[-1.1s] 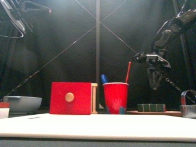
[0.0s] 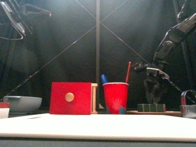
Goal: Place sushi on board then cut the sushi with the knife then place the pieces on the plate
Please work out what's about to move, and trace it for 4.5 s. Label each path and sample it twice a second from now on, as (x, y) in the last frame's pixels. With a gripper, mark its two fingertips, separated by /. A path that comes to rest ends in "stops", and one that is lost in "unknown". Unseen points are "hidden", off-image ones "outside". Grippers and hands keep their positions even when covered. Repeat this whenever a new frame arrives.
green toy sushi roll: (151, 108) (151, 108) (152, 108) (143, 103) (130, 98) (119, 102) (117, 107) (116, 109) (116, 108) (113, 109)
robot's left gripper: (46, 21)/(46, 21) (46, 23)/(46, 23) (46, 26)/(46, 25) (46, 26)/(46, 26) (45, 28)/(45, 28) (44, 32)/(44, 32) (43, 34)/(43, 34) (41, 37)/(41, 37) (42, 39)/(42, 39) (44, 36)/(44, 35)
robot's right gripper: (145, 104)/(150, 106) (145, 110)/(150, 111) (145, 110)/(149, 111) (155, 73)/(154, 79) (125, 87)/(122, 93) (113, 92)/(112, 99) (112, 103)/(111, 106) (107, 106)/(119, 110) (96, 103)/(121, 110) (100, 93)/(124, 98)

